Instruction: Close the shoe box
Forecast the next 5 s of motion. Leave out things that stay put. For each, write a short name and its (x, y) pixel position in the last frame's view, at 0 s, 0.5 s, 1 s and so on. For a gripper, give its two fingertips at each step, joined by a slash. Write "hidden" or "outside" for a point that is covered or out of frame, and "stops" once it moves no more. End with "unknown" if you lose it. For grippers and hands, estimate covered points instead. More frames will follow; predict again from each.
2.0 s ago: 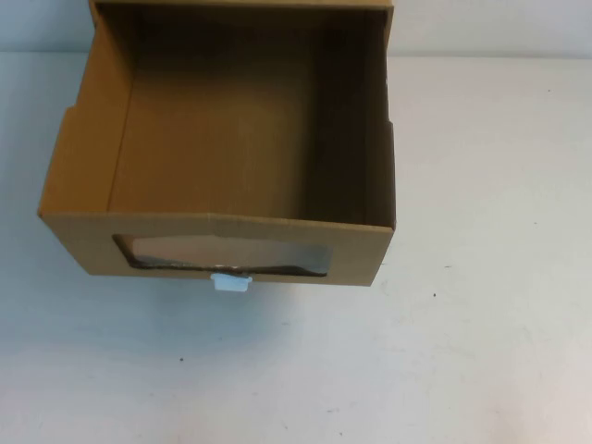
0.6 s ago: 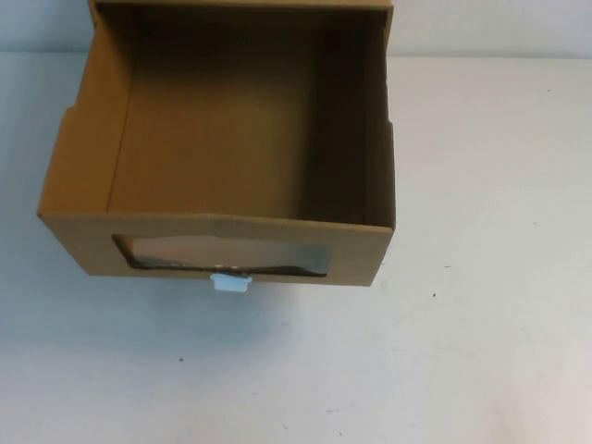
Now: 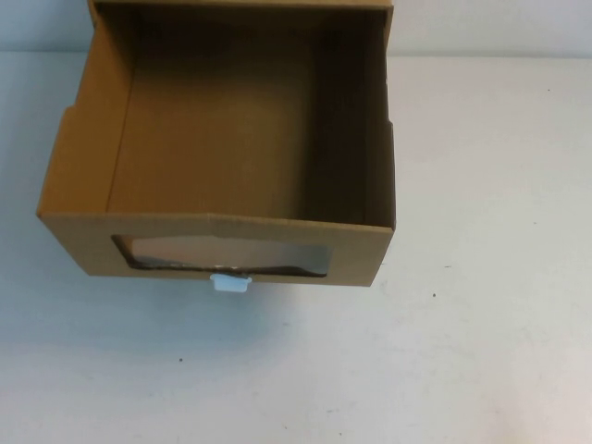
brown cardboard shoe box drawer with window: (226, 148) (226, 148) (226, 148) (226, 148) (226, 148) (226, 148) (226, 148) (227, 146) (234, 133) (238, 101) (240, 89)
right black robot gripper: outside outside outside outside outside (559, 395)/(562, 374) (427, 319)/(422, 296) (280, 325)/(277, 280) (244, 243)/(236, 223) (236, 145)/(230, 123) (236, 102)/(231, 80)

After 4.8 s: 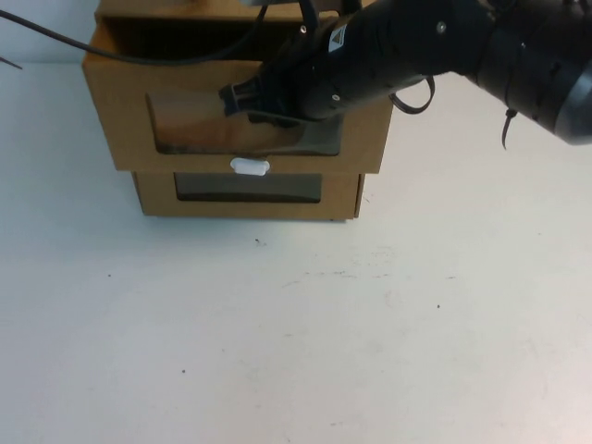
brown cardboard shoe box drawer with window: (240, 91) (240, 87) (243, 73) (245, 62) (246, 66) (244, 61) stops
right black robot gripper: (227, 113)/(221, 92) (250, 85)/(245, 62) (257, 57)/(253, 35) (265, 34)/(262, 12) (307, 49)/(303, 26) (457, 138)/(451, 112) (496, 228)/(496, 205) (536, 318)/(541, 298) (575, 409)/(586, 391) outside outside

